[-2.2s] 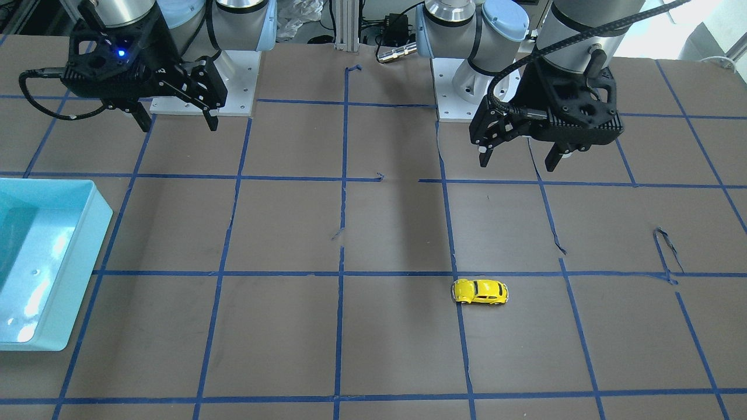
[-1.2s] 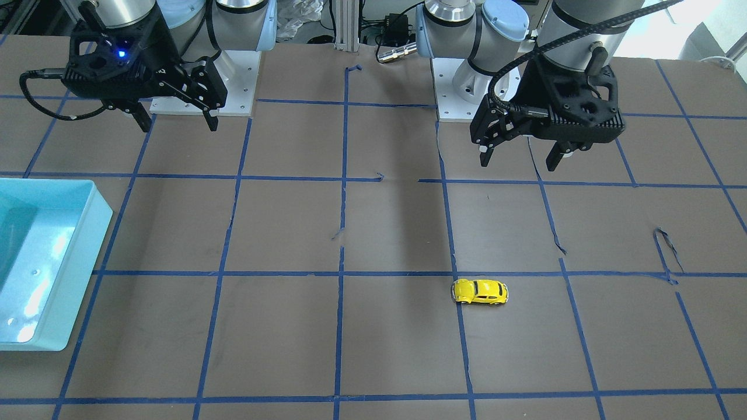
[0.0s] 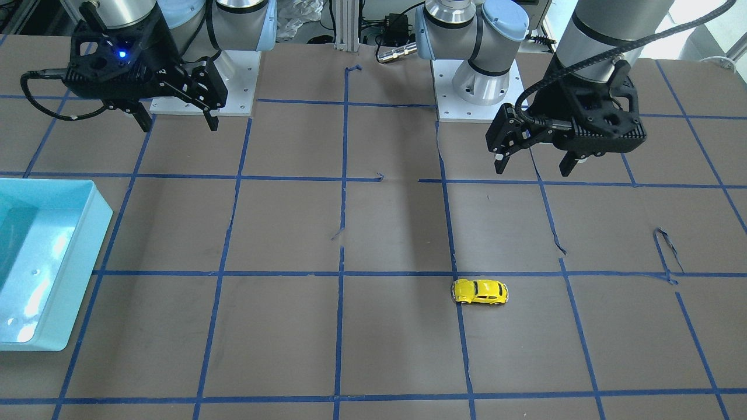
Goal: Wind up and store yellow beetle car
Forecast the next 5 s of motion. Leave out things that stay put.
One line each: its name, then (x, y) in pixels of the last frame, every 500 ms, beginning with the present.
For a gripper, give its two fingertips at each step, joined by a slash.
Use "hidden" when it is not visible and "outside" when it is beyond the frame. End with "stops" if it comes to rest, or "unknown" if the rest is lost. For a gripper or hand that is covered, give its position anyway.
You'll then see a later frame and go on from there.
robot's left gripper: (559, 172)/(500, 170) (556, 173)/(497, 170) (535, 184)/(477, 179) (516, 204)/(462, 193) (495, 236)/(449, 215) (484, 262)/(452, 229) (481, 285)/(464, 244) (482, 303)/(474, 261) (482, 309)/(476, 268) stops

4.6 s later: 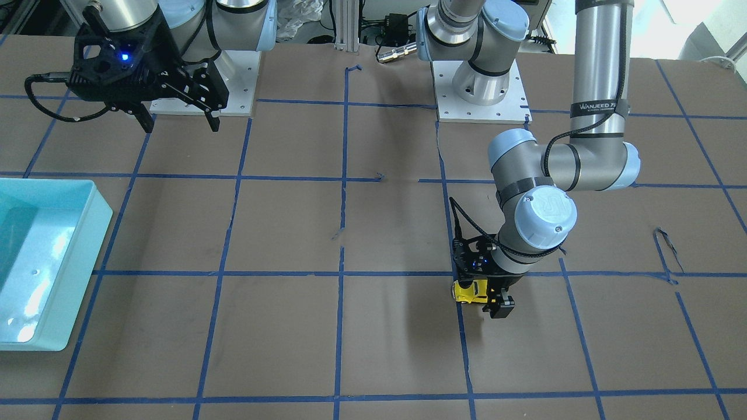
yellow beetle toy car: (480, 292) (481, 291) (481, 291) (489, 291) (512, 291) (519, 289) (498, 287) (478, 284) (396, 277) (220, 264) (131, 258)
robot's left gripper: (486, 308)/(478, 268) (484, 307)/(476, 272) (482, 302)/(476, 277) (487, 300)/(483, 281) (508, 300)/(504, 281) (537, 300)/(533, 281) (557, 298)/(553, 280) (563, 305)/(555, 271) (566, 306)/(555, 271) (554, 300)/(534, 264) (534, 264)/(497, 234)

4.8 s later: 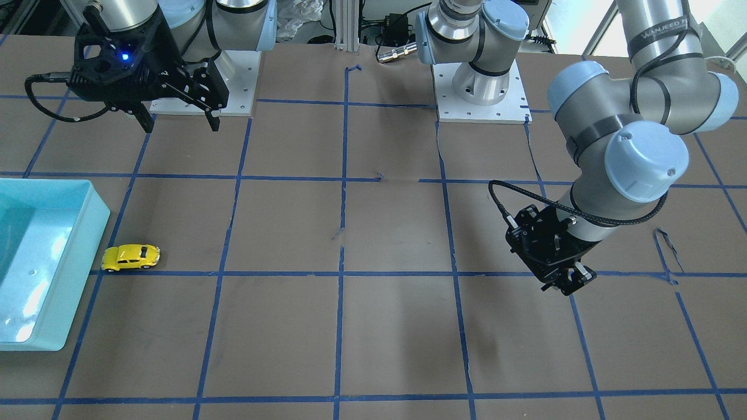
robot's left gripper: (544, 286)/(516, 251) (527, 236)/(482, 212) (530, 178)/(471, 168) (545, 155)/(482, 149) stops
robot's right gripper: (214, 127)/(154, 128) (214, 127)/(154, 127) (213, 125)/(152, 128) (213, 125)/(153, 128) (214, 124)/(153, 129) (213, 133)/(155, 151) (182, 171)/(139, 208) (135, 212)/(113, 255) (136, 224)/(127, 263) (141, 233)/(136, 267) (136, 235)/(131, 266)

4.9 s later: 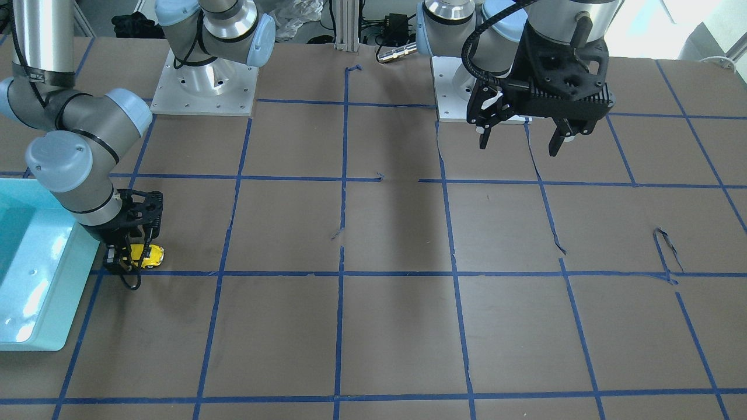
yellow beetle toy car: (134, 257) (103, 252) (73, 248) (42, 244) (40, 245) (39, 246) stops
robot's right gripper: (136, 235)/(131, 266) (131, 244)/(128, 261) (107, 238)/(102, 258) (40, 230)/(30, 252) (10, 225)/outside (25, 229)/(16, 248) (30, 226)/(19, 251) (8, 202)/outside (31, 155)/outside (115, 117)/(56, 153) (196, 122)/(132, 140)

